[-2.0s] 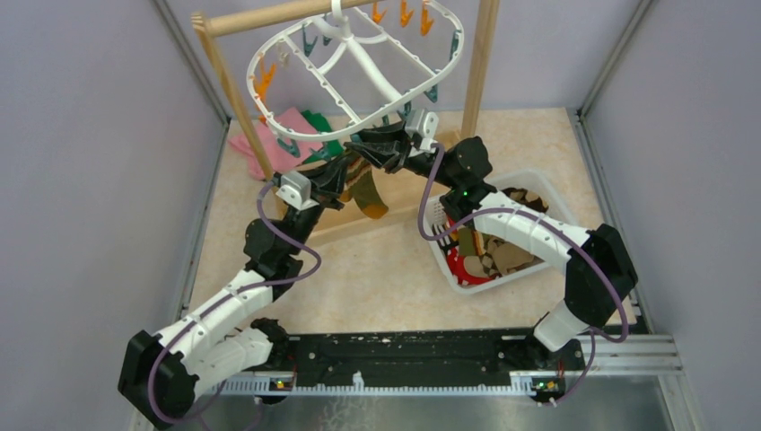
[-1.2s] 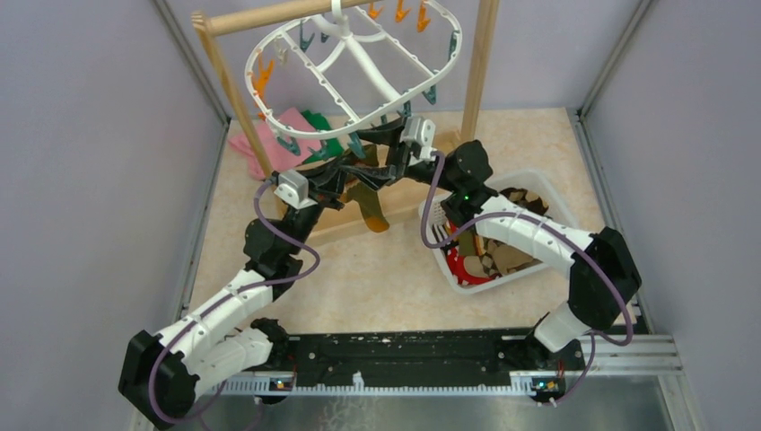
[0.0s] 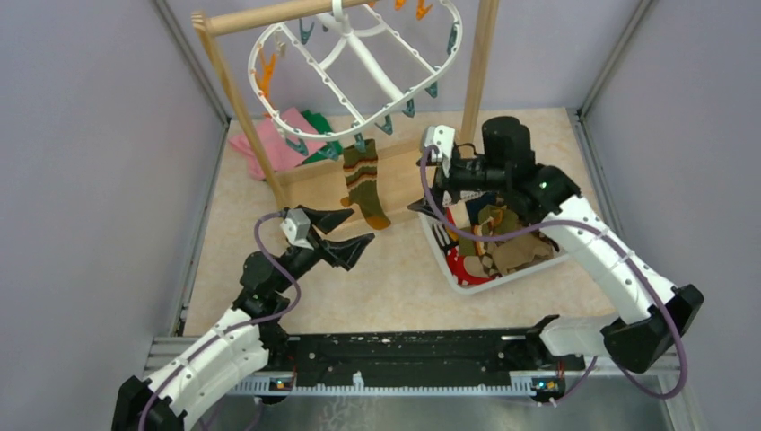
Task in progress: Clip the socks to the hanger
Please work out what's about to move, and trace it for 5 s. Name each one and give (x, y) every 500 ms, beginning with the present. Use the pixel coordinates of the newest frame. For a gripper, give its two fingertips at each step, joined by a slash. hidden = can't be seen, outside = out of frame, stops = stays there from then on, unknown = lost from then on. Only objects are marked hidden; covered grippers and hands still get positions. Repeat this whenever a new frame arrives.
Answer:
olive striped sock with orange toe: (364, 183) (365, 182) (371, 184) (374, 183) (376, 182) (379, 182) (382, 182) (385, 182) (386, 181) (391, 179) (394, 179)
robot's left gripper: (354, 211)/(373, 233) (368, 227)/(381, 249) (378, 237)/(387, 259) (385, 240)/(392, 263) (385, 240)/(393, 262) (386, 240)/(393, 262) (386, 237)/(392, 260) (392, 238)/(395, 256) (416, 233)/(420, 239) (445, 230)/(448, 229) (432, 236)/(436, 235)
robot's right gripper: (408, 204)/(417, 164) (472, 227)/(488, 196) (478, 218)/(493, 199) (466, 253)/(460, 226) (468, 249)/(467, 227) (472, 243)/(472, 238) (474, 229)/(474, 229) (472, 220)/(472, 220) (463, 221)/(463, 220) (454, 227)/(454, 226) (454, 227)/(453, 226)

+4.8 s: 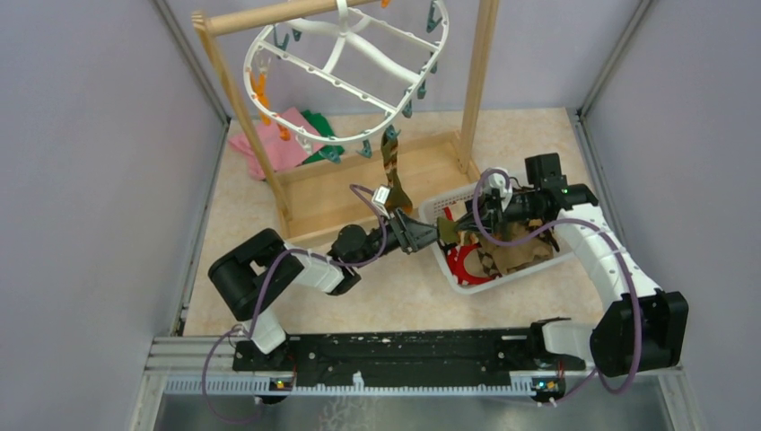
olive striped sock with orange toe: (458, 233) (457, 234) (455, 236) (453, 239) (444, 248) (426, 248) (416, 271) (417, 278) stops
robot's left gripper: (444, 231)/(447, 230) (426, 231)/(430, 235) (444, 236)/(447, 238) (446, 243)/(446, 243) (425, 253)/(425, 253) (425, 231)/(425, 231) (422, 253)/(422, 253) (422, 258)/(422, 258) (409, 267)/(409, 267) (405, 254)/(405, 254) (399, 248)/(401, 260)
robot's right gripper: (453, 226)/(453, 226) (454, 229)/(453, 228) (453, 231)/(453, 230) (451, 238)/(450, 232) (451, 265)/(441, 232) (449, 251)/(433, 212) (431, 270)/(412, 236) (427, 290)/(402, 259) (428, 283)/(409, 258) (421, 269)/(413, 257) (413, 249)/(413, 248)

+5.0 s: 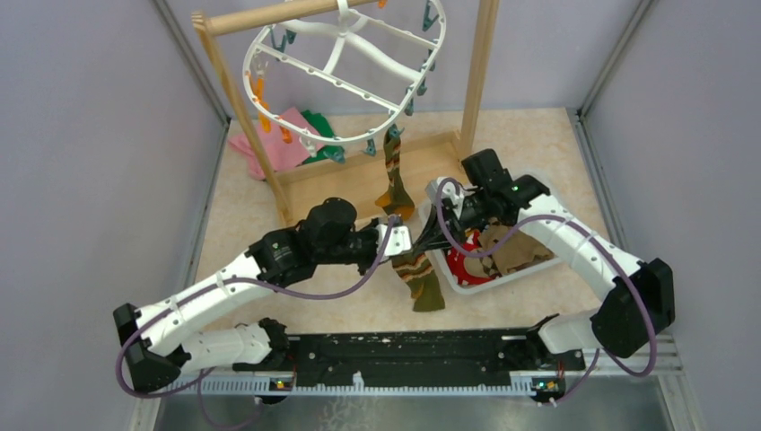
olive striped sock with orange toe: (419, 277) (422, 269) (421, 258) (420, 256) (420, 256) (420, 256) (420, 257) (416, 256) (411, 254) (410, 251) (400, 245)
robot's left gripper: (401, 250)/(401, 256) (372, 230)/(383, 256) (359, 186)/(380, 212) (354, 176)/(376, 205) (356, 168)/(372, 187) (360, 153)/(375, 171) (357, 193)/(371, 221) (373, 222)/(380, 250) (384, 232)/(387, 249) (388, 235)/(389, 242) (388, 237)/(388, 237)
robot's right gripper: (413, 251)/(412, 250) (422, 242)/(421, 241) (422, 233)/(422, 232) (421, 234)/(421, 233) (421, 235)/(421, 234) (421, 235)/(421, 234) (421, 236)/(421, 235) (416, 233)/(415, 232) (406, 232)/(406, 231) (405, 231)/(405, 230) (403, 227)/(403, 226)

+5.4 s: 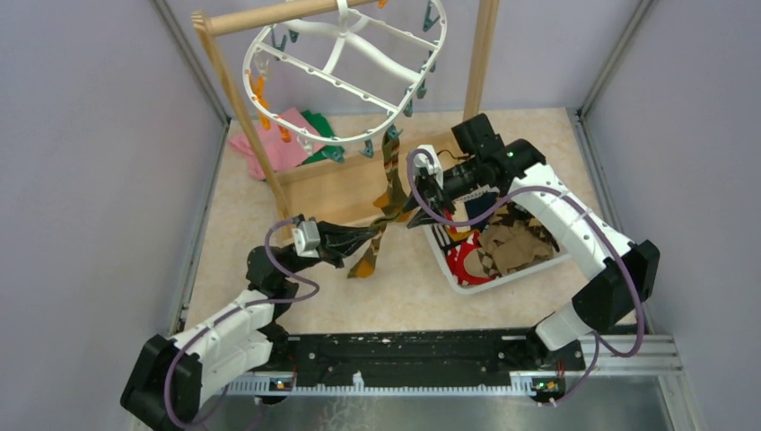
robot's right gripper: (406, 226)/(401, 213) (411, 196)/(403, 165) (373, 207)/(377, 168) (365, 165)/(381, 136) (357, 167)/(374, 141) (352, 162)/(372, 135) (352, 154)/(370, 132) (351, 148)/(365, 133) (347, 149)/(366, 126) (349, 156)/(366, 134) (349, 157)/(368, 133)

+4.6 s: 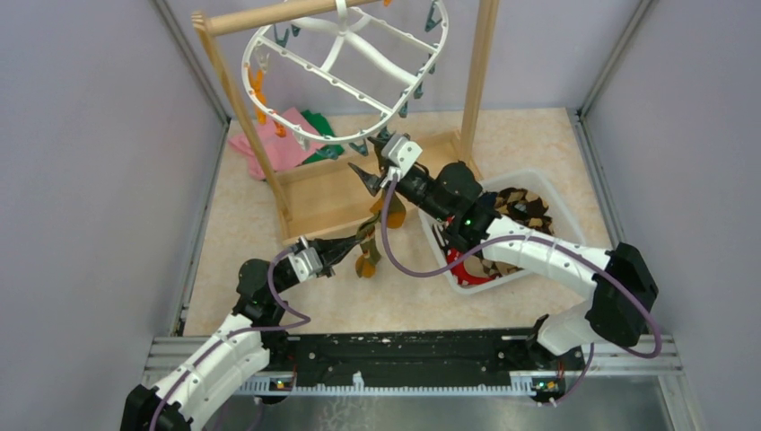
olive striped sock with orange toe: (388, 183) (389, 179) (390, 177) (386, 171) (392, 173) (390, 169) (395, 176) (387, 178) (394, 175) (404, 174) (401, 175)
robot's right gripper: (348, 161)/(365, 138) (349, 156)/(368, 132) (345, 151)/(365, 129) (342, 141)/(363, 119) (343, 137)/(363, 117) (343, 137)/(365, 115) (345, 152)/(370, 124) (346, 168)/(375, 132) (371, 170)/(402, 137) (378, 157)/(404, 132) (377, 146)/(398, 126)

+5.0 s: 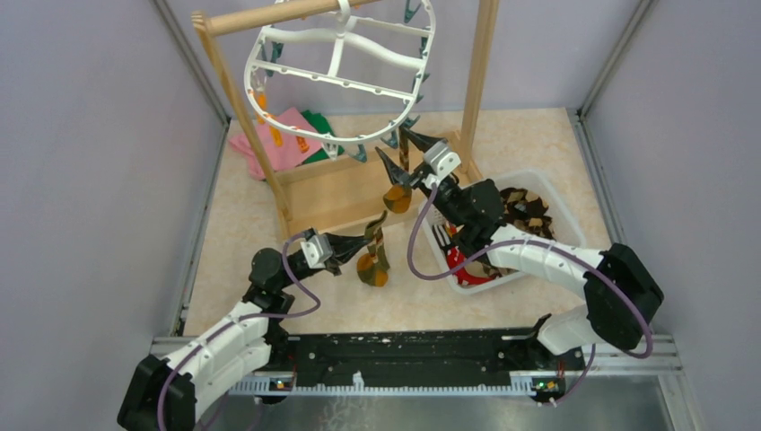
white round clip hanger: (340, 64) (341, 64) (342, 64) (341, 64) (330, 66) (325, 67) (327, 68) stops
olive striped sock with orange toe: (373, 252) (374, 254) (375, 254) (377, 239) (388, 221) (394, 216) (395, 223) (397, 231) (397, 226) (397, 215) (399, 214)
robot's left gripper: (372, 238)/(372, 238) (373, 238)/(373, 238) (373, 237)/(373, 237) (377, 221)/(377, 221) (389, 192)/(389, 192) (388, 206)/(388, 206) (387, 205)/(387, 205) (398, 221)/(398, 221) (399, 201)/(399, 201) (397, 187)/(397, 187) (401, 189)/(401, 189)
robot's right gripper: (377, 145)/(398, 126) (374, 137)/(392, 121) (379, 130)/(385, 124) (380, 131)/(387, 125) (379, 133)/(385, 129) (380, 133)/(386, 129) (383, 132)/(389, 128) (386, 133)/(392, 128) (390, 133)/(396, 129) (398, 131)/(404, 127) (399, 135)/(404, 131)

